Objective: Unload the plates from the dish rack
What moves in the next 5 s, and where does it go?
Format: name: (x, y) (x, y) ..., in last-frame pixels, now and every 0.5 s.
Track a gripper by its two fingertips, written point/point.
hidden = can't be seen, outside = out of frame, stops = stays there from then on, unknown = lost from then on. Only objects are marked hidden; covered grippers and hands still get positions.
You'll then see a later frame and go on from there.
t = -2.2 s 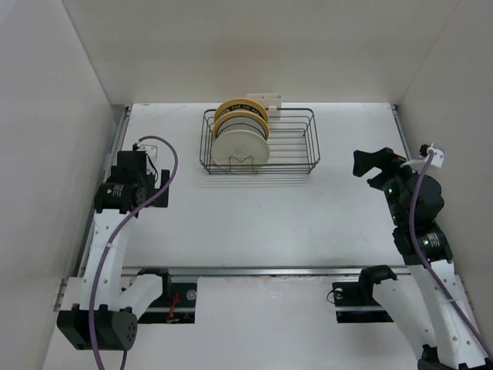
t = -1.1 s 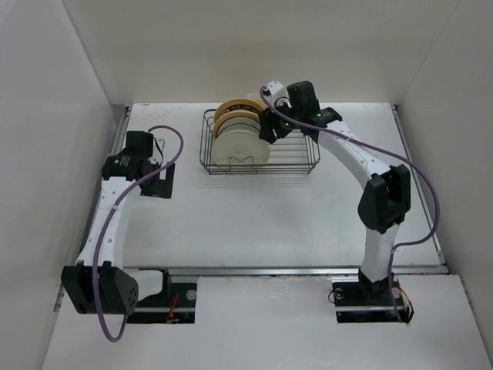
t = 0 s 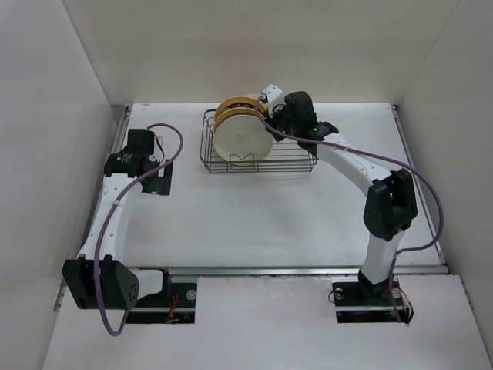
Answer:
cream plate: (243, 140) (238, 154) (226, 228) (224, 228) (224, 227) (223, 225) (223, 225) (223, 225) (223, 225) (218, 221) (214, 222)
white plate with thin dark rim: hidden (241, 146) (241, 146) (241, 146) (241, 146) (241, 146) (242, 143) (246, 113) (270, 161) (278, 216) (279, 226)
robot's left gripper: (128, 188)/(161, 192) (133, 176)/(165, 180) (137, 168)/(168, 172) (140, 168)/(171, 172) (146, 160)/(176, 166) (173, 148)/(198, 153) (176, 150)/(201, 155) (176, 152)/(201, 156) (178, 128)/(202, 137) (226, 126)/(236, 137) (235, 117)/(249, 133)
robot's right gripper: (267, 127)/(267, 127) (272, 105)/(272, 105) (249, 209)/(249, 209) (244, 210)/(254, 206) (250, 133)/(264, 127) (258, 143)/(266, 139) (262, 138)/(262, 138) (270, 114)/(270, 114) (293, 148)/(293, 148) (302, 225)/(302, 225) (300, 215)/(313, 219)

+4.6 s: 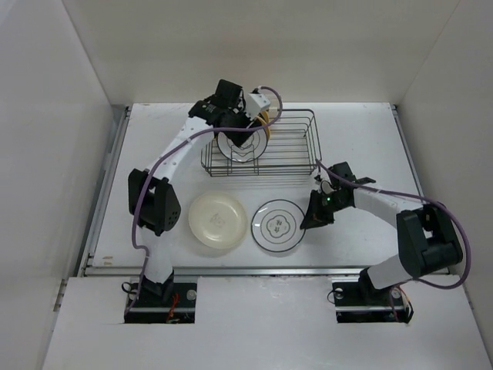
robot's left gripper: (233, 126)/(245, 140) (234, 117)/(248, 133) (214, 119)/(231, 128) (188, 139)/(207, 141) (196, 152)/(202, 153) stops
robot's right gripper: (302, 227)/(303, 227) (300, 207)/(314, 210) (281, 142)/(289, 140) (259, 124)/(265, 121) (256, 123)/(266, 119) (250, 132)/(258, 127) (247, 130)/(255, 126) (249, 134)/(261, 128) (252, 125)/(264, 120) (251, 126)/(264, 119) (254, 140)/(266, 134)

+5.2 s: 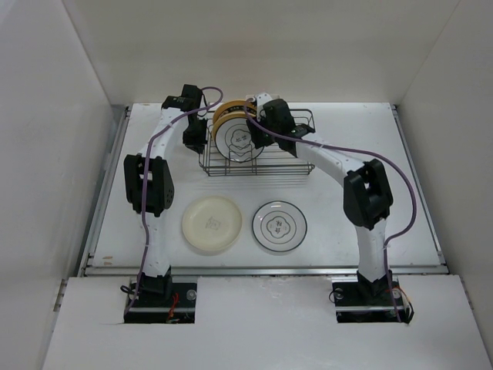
white plate with thin dark rim: (240, 140) (240, 140) (235, 136) (243, 127) (257, 140) (272, 226) (277, 219) (278, 226) stops
robot's left gripper: (200, 153)/(202, 153) (200, 153)/(202, 153) (199, 152)/(201, 152) (199, 152)/(201, 152) (199, 152)/(201, 152) (200, 152)/(201, 152) (199, 155)/(204, 155) (196, 150)/(205, 151) (209, 116)/(217, 120) (218, 117)/(225, 123) (219, 118)/(220, 120)
robot's right gripper: (253, 138)/(265, 132) (255, 137)/(263, 132) (258, 134)/(258, 134) (265, 127)/(265, 127) (278, 147)/(278, 147) (293, 225)/(293, 225) (295, 223)/(304, 225) (298, 220)/(315, 223) (289, 190)/(306, 192) (284, 184)/(301, 184) (284, 184)/(301, 184)

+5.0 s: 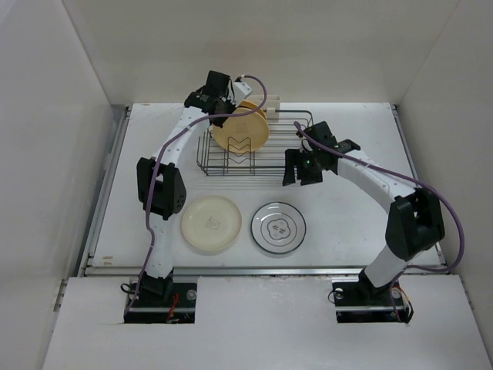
yellow plate: (240, 130) (240, 129) (240, 129) (240, 126) (235, 116) (230, 129) (222, 172) (214, 215) (212, 218) stops
robot's left gripper: (219, 118)/(221, 120) (216, 116)/(218, 118) (215, 116)/(217, 118) (214, 111)/(215, 112) (204, 108)/(206, 110) (198, 101)/(201, 103) (190, 157)/(191, 158) (190, 199)/(192, 200) (185, 188)/(195, 198) (184, 138)/(196, 140) (194, 146)/(201, 147)
robot's right gripper: (284, 184)/(301, 183) (285, 186)/(302, 186) (286, 186)/(302, 186) (286, 186)/(302, 186) (285, 185)/(301, 184) (286, 185)/(302, 184) (285, 182)/(301, 181) (287, 188)/(304, 188) (283, 168)/(300, 166) (259, 128)/(270, 125) (252, 122)/(263, 119)

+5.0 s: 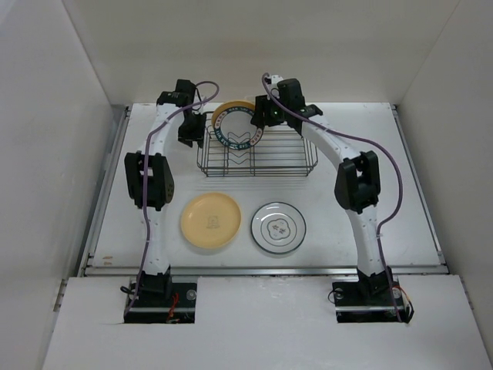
plate with green lettered rim: (239, 127) (235, 126) (236, 120) (233, 96) (248, 133) (264, 182) (278, 227) stops
yellow plate: (239, 121) (238, 120) (239, 121) (239, 121) (239, 121) (239, 121) (240, 121) (240, 121) (242, 118) (236, 95) (223, 121)
robot's left gripper: (193, 146)/(201, 147) (201, 147)/(202, 147) (201, 147)/(202, 147) (201, 147)/(202, 147) (200, 147)/(202, 147) (195, 146)/(202, 146) (200, 116)/(219, 125) (212, 101)/(229, 115) (219, 107)/(221, 109) (209, 90)/(212, 92) (195, 116)/(198, 117)
robot's right gripper: (252, 122)/(263, 119) (255, 126)/(257, 125) (258, 120)/(259, 120) (257, 101)/(257, 101) (279, 151)/(280, 151) (296, 219)/(296, 219) (299, 216)/(314, 217) (295, 186)/(311, 186) (294, 187)/(309, 187) (293, 187)/(308, 187) (294, 183)/(309, 183)

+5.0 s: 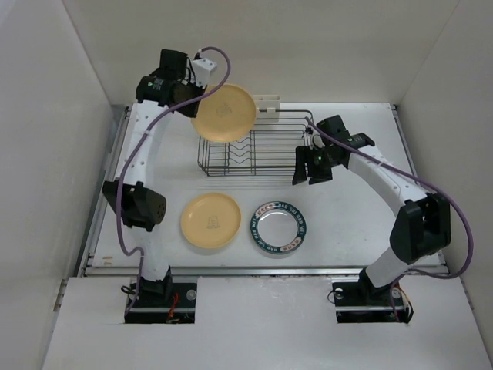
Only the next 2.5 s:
yellow plate: (224, 113) (216, 198) (212, 220) stops
robot's left gripper: (196, 111)/(198, 112) (196, 190)/(197, 191) (186, 199)/(196, 211) (132, 151)/(164, 154) (81, 170)/(112, 158) (81, 171)/(112, 158)
robot's right gripper: (294, 183)/(309, 183) (294, 188)/(309, 188) (296, 189)/(311, 188) (339, 155)/(367, 164) (402, 150)/(425, 174) (392, 148)/(416, 170)

